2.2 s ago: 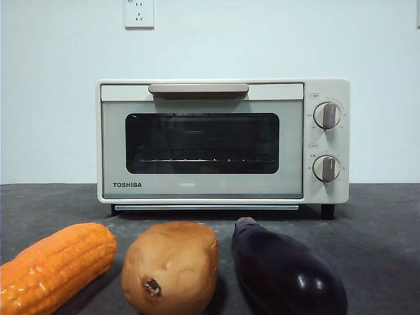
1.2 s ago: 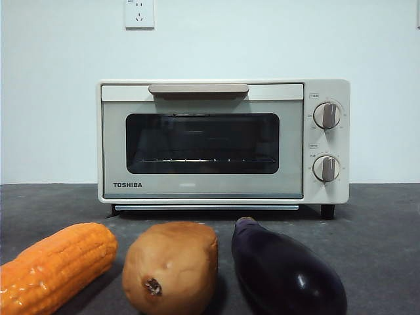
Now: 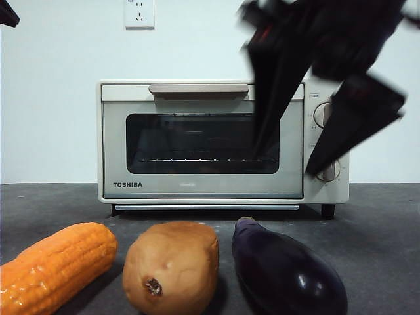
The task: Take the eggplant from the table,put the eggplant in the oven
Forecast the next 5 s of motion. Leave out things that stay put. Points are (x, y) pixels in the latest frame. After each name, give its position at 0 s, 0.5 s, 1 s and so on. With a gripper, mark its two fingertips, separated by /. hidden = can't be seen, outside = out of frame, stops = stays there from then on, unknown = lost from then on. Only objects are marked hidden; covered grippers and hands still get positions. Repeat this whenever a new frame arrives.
purple eggplant: (286, 270) (296, 273) (342, 160) (391, 14) hidden hidden hidden (312, 39) (213, 116) (209, 139) (213, 148)
oven door with glass window: (202, 141) (202, 141) (202, 141) (202, 141) (202, 141) (200, 158) (198, 207) (198, 211) stops
left gripper: (17, 24)/(17, 24) (14, 28)/(14, 28) (57, 36)/(59, 35) (131, 53)/(133, 51) (191, 84)/(195, 82) (191, 86)/(196, 83) (154, 75)/(160, 73) (52, 100)/(56, 97) (2, 149)/(5, 145) (5, 147)/(8, 143) (6, 148)/(10, 144)
right gripper: (256, 155)/(309, 175) (232, 249)/(285, 243) (292, 163)/(336, 151) (366, 28)/(404, 23) outside outside outside outside (181, 131)/(194, 116) (185, 152)/(195, 137) (182, 160)/(194, 143)

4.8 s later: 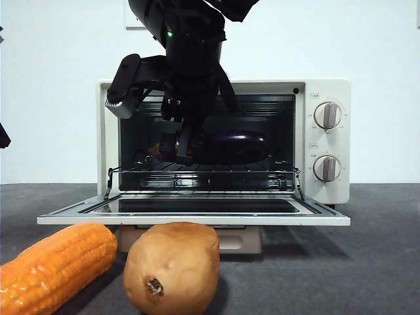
oven door with glass window: (198, 211) (198, 211) (198, 211) (198, 211) (198, 204) (201, 168) (203, 143) stops
left gripper: (6, 147)/(10, 142) (6, 151)/(10, 146) (24, 208)/(29, 204) (41, 238)/(46, 233) (58, 229)/(63, 224) (86, 178)/(90, 174) (107, 124)/(111, 119) (96, 80)/(100, 76) (57, 47)/(61, 42) (15, 104)/(18, 98) (13, 110)/(16, 104)
right gripper: (186, 159)/(197, 144) (176, 161)/(191, 142) outside outside outside outside outside (340, 39)/(346, 41) (362, 79)/(367, 83) (381, 93)/(384, 99) (388, 100)/(391, 106)

